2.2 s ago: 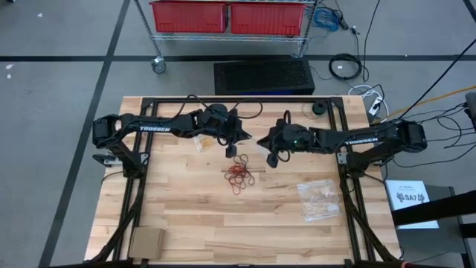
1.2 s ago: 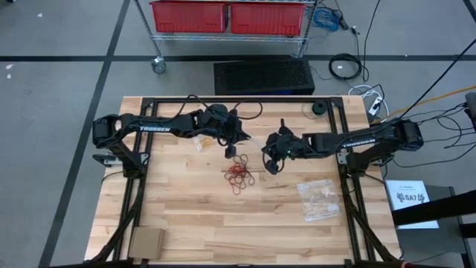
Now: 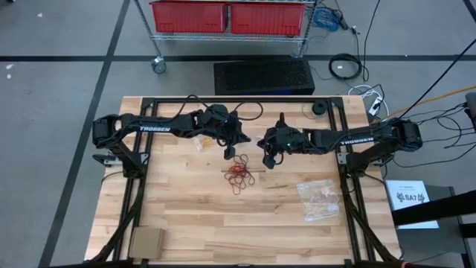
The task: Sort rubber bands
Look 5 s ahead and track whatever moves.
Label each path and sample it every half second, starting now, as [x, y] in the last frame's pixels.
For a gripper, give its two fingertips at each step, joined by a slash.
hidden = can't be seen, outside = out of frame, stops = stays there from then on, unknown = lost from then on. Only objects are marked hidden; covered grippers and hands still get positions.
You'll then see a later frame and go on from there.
robot's right gripper: [257, 144]/[258, 143] [263, 149]/[265, 144] [265, 144]/[267, 139] [260, 147]/[262, 142] [264, 143]/[266, 138] [263, 144]/[264, 139] [261, 147]/[263, 141] [258, 146]/[259, 143] [255, 148]/[255, 147] [259, 144]/[259, 144] [262, 145]/[262, 145]

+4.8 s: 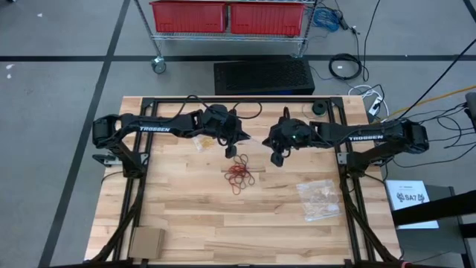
clear plastic bag: [257, 144] [256, 144] [254, 144] [253, 144] [251, 144] [250, 150] [248, 155] stops
robot's right gripper: [262, 143]/[262, 143] [261, 145]/[261, 145] [257, 143]/[257, 143] [254, 138]/[256, 135] [252, 143]/[252, 142] [246, 143]/[246, 143] [253, 154]/[253, 154] [244, 154]/[244, 154] [240, 153]/[240, 152] [239, 162]/[238, 155] [254, 151]/[255, 144]

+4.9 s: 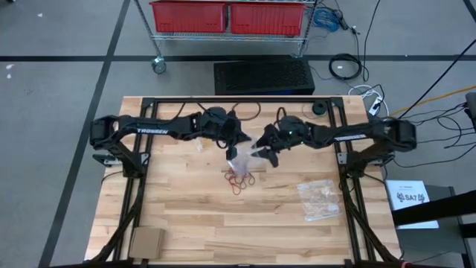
clear plastic bag: [245, 159] [249, 148] [245, 143] [236, 142] stops
robot's left gripper: [250, 138]/[250, 138] [244, 133]/[244, 133] [240, 133]/[240, 133] [227, 134]/[227, 134] [223, 136]/[223, 136] stops
robot's right gripper: [251, 154]/[251, 148] [264, 145]/[265, 136] [263, 160]/[266, 152] [249, 167]/[255, 160] [246, 169]/[252, 162] [250, 165]/[253, 161] [249, 167]/[254, 162] [258, 162]/[259, 162] [268, 154]/[269, 152] [250, 181]/[253, 172] [250, 181]/[253, 174]

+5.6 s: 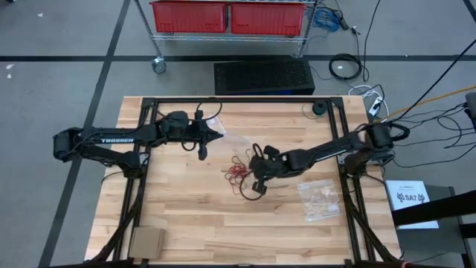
clear plastic bag: [233, 143] [232, 144] [231, 146] [230, 147] [230, 147] [230, 147] [230, 147] [231, 144] [233, 139] [235, 134] [235, 132]
brown rubber band: [249, 155] [248, 148] [246, 142] [245, 137] [245, 138] [241, 142] hidden hidden hidden [235, 129] [235, 128]
robot's left gripper: [223, 135]/[223, 135] [224, 137]/[224, 137] [226, 139]/[226, 139] [226, 141]/[226, 141] [228, 138]/[228, 138] [228, 139]/[228, 139] [228, 139]/[228, 139] [228, 140]/[228, 140] [226, 136]/[226, 136] [224, 127]/[224, 127] [224, 125]/[224, 125]
robot's right gripper: [253, 170]/[253, 170] [249, 152]/[249, 152] [245, 134]/[245, 134] [244, 130]/[244, 130] [243, 131]/[243, 131] [240, 135]/[240, 135] [239, 143]/[239, 143] [240, 138]/[240, 135] [255, 134]/[257, 126] [253, 165]/[253, 159] [244, 164]/[247, 160]

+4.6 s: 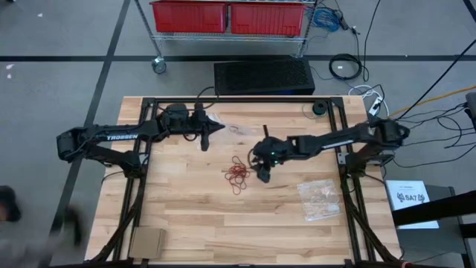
clear plastic bag: [236, 132] [235, 132] [235, 132] [235, 132] [235, 132] [232, 136] [231, 139] stops
brown rubber band: [235, 129] [235, 128] [235, 128] [235, 128] [235, 128] [234, 132] [235, 138] [234, 138] stops
brown rubber band: [237, 162] [237, 162] [240, 159] [244, 156] [244, 144] [241, 135] [239, 132] [237, 133] stops
robot's right gripper: [251, 166]/[252, 161] [243, 166]/[245, 161] [245, 163]/[245, 163] [248, 158]/[248, 158] [245, 145]/[245, 145] [240, 130]/[240, 130] [240, 124]/[240, 124] [241, 120]/[241, 120] [241, 123]/[241, 123] [238, 135]/[238, 135] [237, 134]/[237, 134]

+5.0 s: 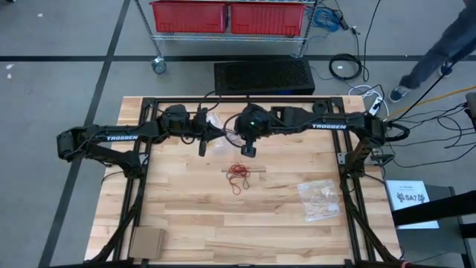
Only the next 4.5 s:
brown rubber band: [231, 139] [232, 139] [233, 139] [234, 139] [236, 140] [238, 141] [240, 141] stops
brown rubber band: [234, 135] [235, 136] [237, 138] [238, 140] [238, 137] [237, 133] [237, 130] [244, 120] [242, 123] [243, 124]
robot's right gripper: [237, 134]/[237, 134] [236, 142]/[237, 136] [240, 132]/[242, 125] [239, 135]/[240, 131] [239, 132]/[239, 131] [243, 125]/[243, 125] [244, 120]/[244, 120] [246, 111]/[246, 111] [245, 113]/[245, 113] [245, 115]/[245, 115]

